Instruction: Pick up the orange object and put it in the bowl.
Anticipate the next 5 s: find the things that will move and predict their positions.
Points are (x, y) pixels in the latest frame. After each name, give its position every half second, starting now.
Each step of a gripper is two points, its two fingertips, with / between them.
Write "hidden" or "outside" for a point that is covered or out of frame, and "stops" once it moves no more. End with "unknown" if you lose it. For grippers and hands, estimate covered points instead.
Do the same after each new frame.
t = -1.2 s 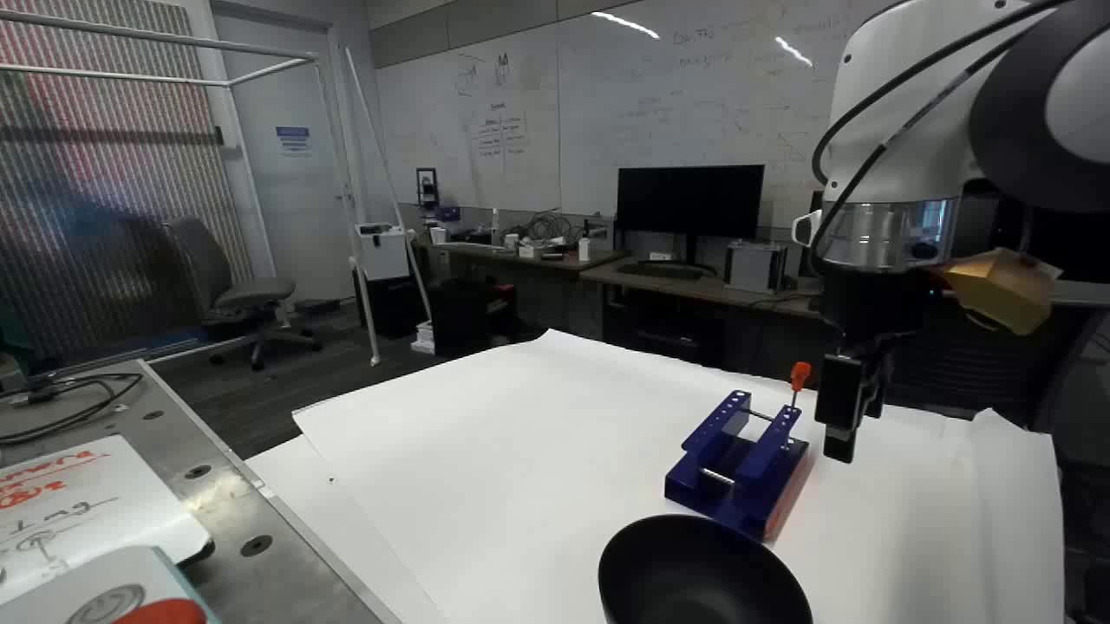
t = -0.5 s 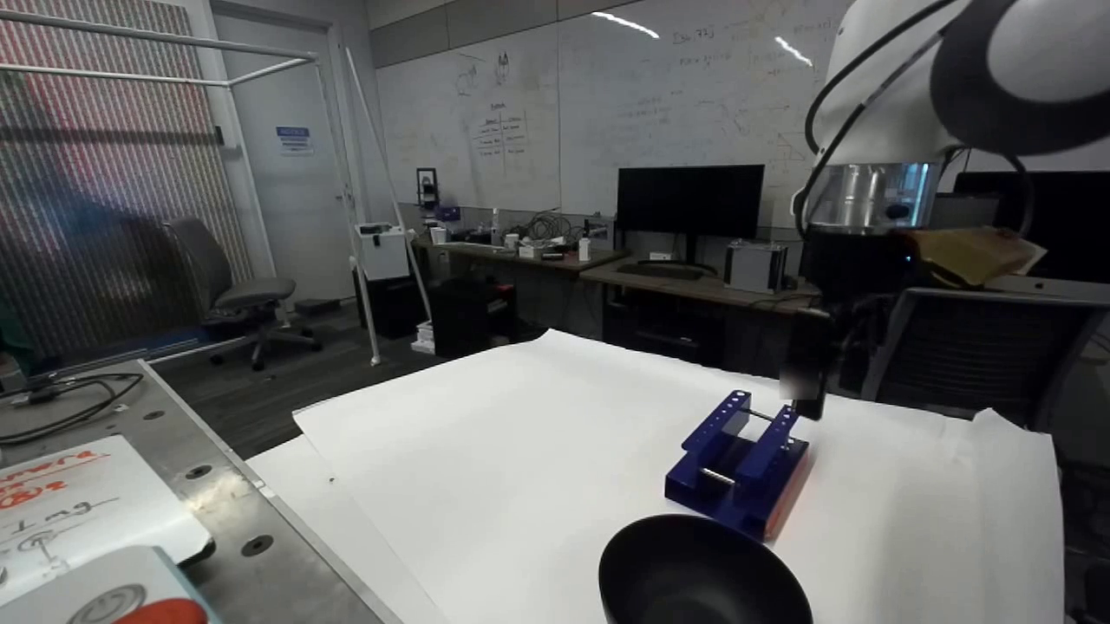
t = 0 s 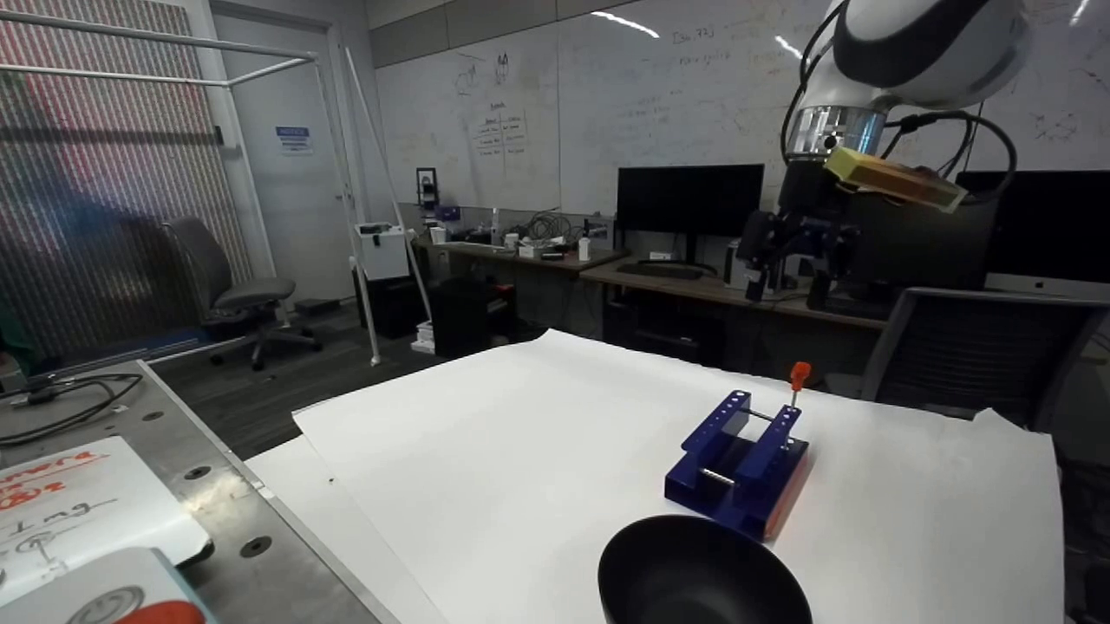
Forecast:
orange T-handle hex key: (794, 400) (794, 400) (789, 400) (779, 397) (783, 384) (797, 331) (794, 280) (771, 326) (751, 440) (714, 529) (697, 539)
gripper: (812, 310)/(756, 305) (814, 347)/(752, 339) (803, 375)/(746, 364) (792, 373)/(771, 369) (795, 371)/(781, 368) (816, 302)/(801, 298) (819, 245)/(805, 240) (783, 280)/(769, 271) (773, 422)/(757, 414) (724, 490)/(709, 485) (719, 467)/(677, 451)

